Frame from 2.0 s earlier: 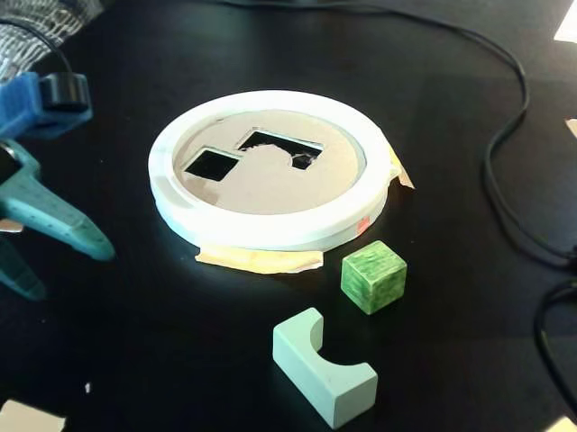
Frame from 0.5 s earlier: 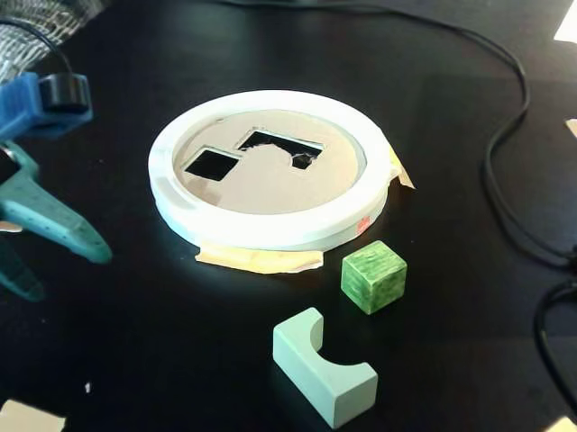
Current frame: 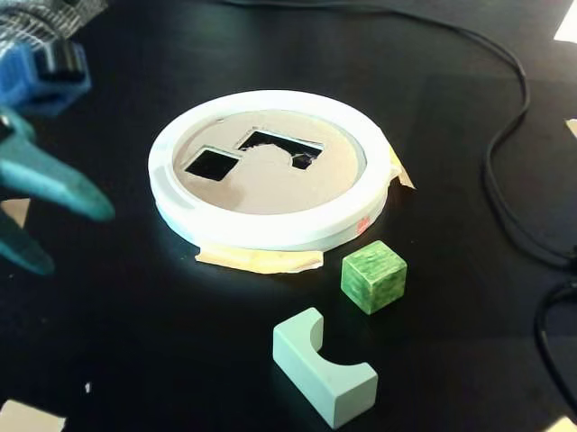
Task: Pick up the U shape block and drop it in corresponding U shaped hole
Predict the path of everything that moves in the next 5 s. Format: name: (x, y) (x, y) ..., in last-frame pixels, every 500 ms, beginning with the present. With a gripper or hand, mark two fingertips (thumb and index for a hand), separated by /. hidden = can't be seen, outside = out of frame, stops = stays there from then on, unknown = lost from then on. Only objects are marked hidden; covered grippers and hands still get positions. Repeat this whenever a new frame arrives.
mint green U-shaped block: (324, 369) (324, 369) (324, 369) (324, 369) (324, 369) (318, 374) (299, 376) (288, 377) (279, 361) (270, 290) (236, 180)
human hand: outside outside outside outside outside (43, 3)/(59, 14) (51, 0)/(69, 9) (54, 1)/(72, 12) (54, 1)/(72, 13) outside outside
gripper: (59, 272)/(121, 236) (140, 151)/(219, 88) (275, 285)/(389, 232) (267, 364)/(383, 322) (252, 390)/(359, 358) (250, 398)/(340, 369) (251, 398)/(273, 391) (256, 390)/(257, 390) (256, 390)/(256, 390) (236, 284)/(236, 284) (171, 124)/(171, 124)

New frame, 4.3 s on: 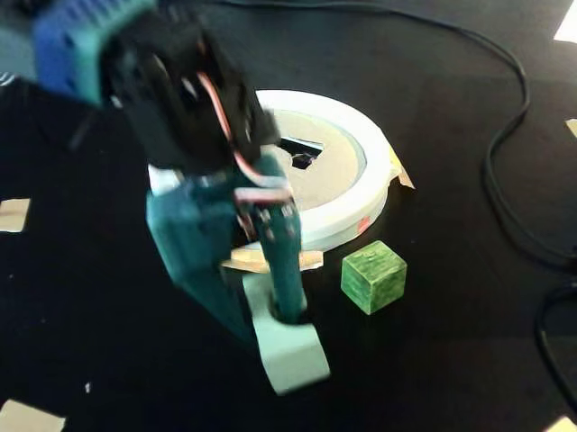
mint green U-shaped block: (284, 335) (250, 224) (215, 113) (202, 34) (265, 80) (276, 117) (280, 135) (278, 141) stops
human hand: outside outside outside (65, 4)/(84, 19) (76, 8)/(84, 24) (84, 9)/(86, 23) (89, 7)/(90, 20) (90, 7)/(91, 20) (87, 8)/(89, 21) (83, 9)/(86, 23) (79, 10)/(83, 26)
gripper: (267, 339)/(267, 339) (158, 180)/(158, 180) (182, 93)/(182, 93) (197, 28)/(197, 29) (261, 79)/(261, 79) (275, 119)/(275, 119) (277, 121)/(275, 128) (280, 127)/(280, 140) (280, 134)/(284, 160) (260, 59)/(266, 88) (257, 43)/(264, 73)

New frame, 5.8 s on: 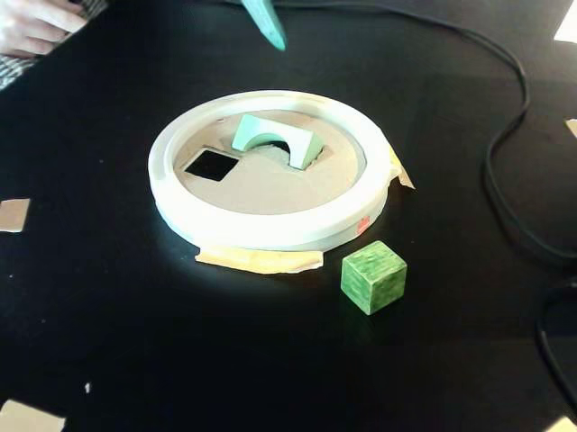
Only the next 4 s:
human hand: (80, 8)/(86, 23) (82, 8)/(86, 23) (84, 8)/(87, 23) (83, 8)/(87, 23) (82, 8)/(86, 23) (81, 9)/(85, 24) (70, 8)/(81, 27) (48, 3)/(73, 31) (35, 1)/(65, 29)
gripper: outside/(292, 41) (304, 52)/(318, 108) (279, 72)/(290, 126) (272, 68)/(284, 121) (266, 85)/(278, 136) (264, 106)/(275, 157) (290, 40)/(312, 90) (287, 47)/(356, 67) (237, 75)/outside

